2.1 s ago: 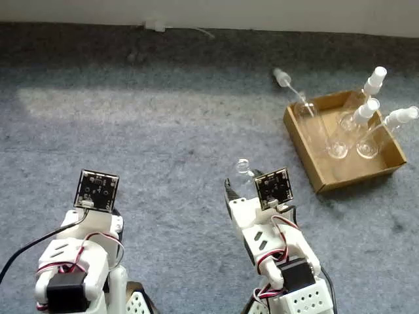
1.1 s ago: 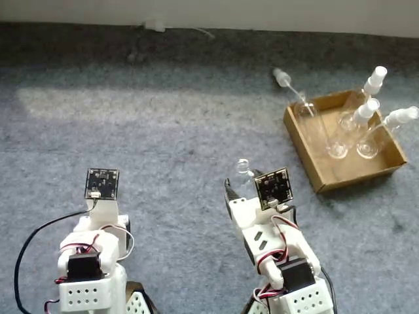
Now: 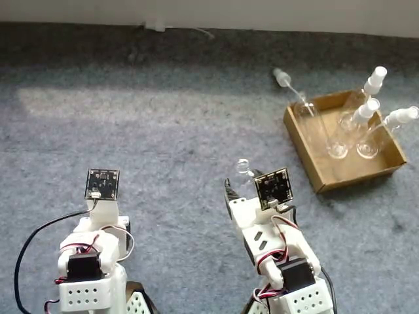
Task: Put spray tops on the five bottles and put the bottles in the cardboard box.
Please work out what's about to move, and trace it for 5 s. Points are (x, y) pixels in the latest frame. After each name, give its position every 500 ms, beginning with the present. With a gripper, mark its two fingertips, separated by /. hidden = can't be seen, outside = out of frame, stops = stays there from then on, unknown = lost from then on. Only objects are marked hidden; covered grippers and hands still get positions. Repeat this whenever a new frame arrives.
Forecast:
white spray top with tube: (173, 28) (173, 28) (173, 28) (173, 28) (173, 28) (173, 28) (175, 44) (179, 70) (184, 97) (185, 108) (185, 108)

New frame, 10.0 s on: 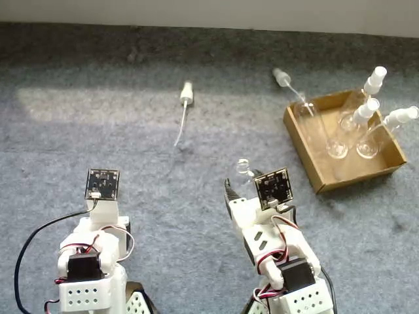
left gripper: (114, 238)/(118, 238) (112, 227)/(117, 227) (111, 223)/(116, 224) (109, 208)/(114, 210) (104, 188)/(109, 191) (88, 164)/(95, 167) (114, 145)/(120, 148) (139, 125)/(145, 128) (163, 105)/(174, 108) (175, 92)/(200, 97) (177, 96)/(201, 100)

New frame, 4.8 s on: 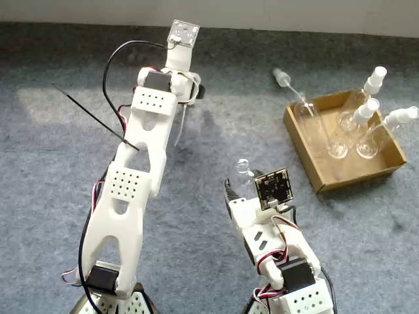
white spray top with tube: (185, 108) (185, 108) (177, 110) hidden hidden (157, 114) (167, 133) (152, 132) (149, 139) (172, 125) (198, 106)
clear plastic bottle: (245, 185) (245, 185) (245, 185) (245, 185) (245, 185) (245, 185) (246, 196) (247, 192) (251, 181) (245, 166) (241, 162)
left gripper: (177, 94)/(202, 98) (177, 99)/(201, 103) (177, 100)/(190, 103) (172, 115)/(182, 118) (167, 107)/(178, 111) (160, 101)/(171, 106) (175, 114)/(185, 120) (160, 111)/(174, 120) (157, 116)/(171, 124) (185, 90)/(203, 100) (206, 66)/(228, 77)
right gripper: (227, 179)/(255, 170) (227, 179)/(255, 170) (227, 179)/(255, 170) (227, 179)/(255, 170) (227, 179)/(255, 170) (227, 179)/(255, 170) (228, 191)/(257, 183) (228, 186)/(257, 178) (232, 175)/(261, 166) (226, 159)/(256, 152) (222, 155)/(251, 149)

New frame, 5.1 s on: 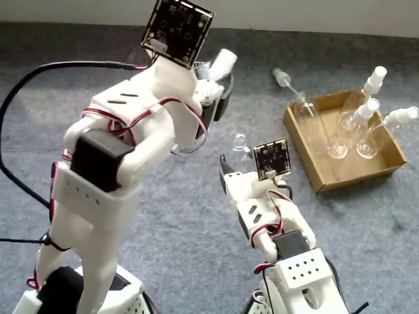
white spray top with tube: (203, 102) (209, 97) (214, 93) (206, 109) (201, 113) (204, 98) (199, 95) (187, 85) (187, 80) (197, 85) (204, 97)
clear plastic bottle: (241, 162) (241, 167) (240, 173) (240, 174) (240, 174) (230, 178) (216, 182) (215, 178) stops
left gripper: (210, 62)/(232, 73) (210, 58)/(231, 64) (210, 53)/(229, 54) (201, 71)/(221, 73) (195, 77)/(216, 80) (195, 65)/(216, 67) (187, 64)/(208, 65) (169, 58)/(188, 57) (166, 56)/(183, 51) (177, 60)/(194, 55) (189, 69)/(205, 66)
right gripper: (222, 154)/(251, 149) (222, 160)/(251, 155) (223, 166)/(252, 160) (223, 167)/(252, 161) (222, 168)/(252, 161) (212, 174)/(240, 164) (197, 180)/(223, 167) (195, 174)/(221, 162) (194, 170)/(220, 158) stops

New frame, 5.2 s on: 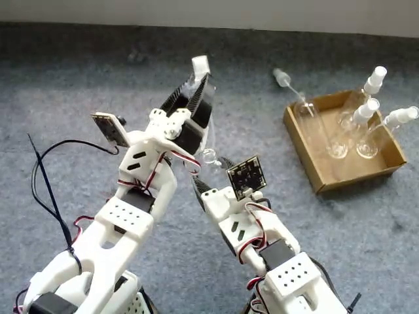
white spray top with tube: (207, 103) (211, 122) (214, 138) (216, 145) (219, 152) (222, 152) (225, 152) (225, 155) (224, 158) (221, 161) (226, 152)
clear plastic bottle: (215, 175) (222, 177) (229, 179) (230, 180) (231, 181) (233, 177) (236, 174) (235, 175) (234, 175) (232, 178) (240, 167)
left gripper: (194, 74)/(208, 73) (197, 97)/(212, 96) (199, 116)/(215, 116) (201, 126)/(218, 125) (205, 135)/(222, 134) (206, 135)/(224, 135) (208, 135)/(226, 135) (204, 141)/(224, 140) (200, 146)/(223, 145) (198, 148)/(220, 148) (198, 144)/(224, 143)
right gripper: (194, 170)/(220, 158) (203, 172)/(229, 162) (211, 174)/(238, 166) (213, 177)/(239, 166) (213, 179)/(239, 166) (216, 176)/(241, 162) (219, 173)/(243, 159) (217, 175)/(242, 159) (215, 177)/(240, 158) (212, 180)/(238, 160) (216, 172)/(237, 145)

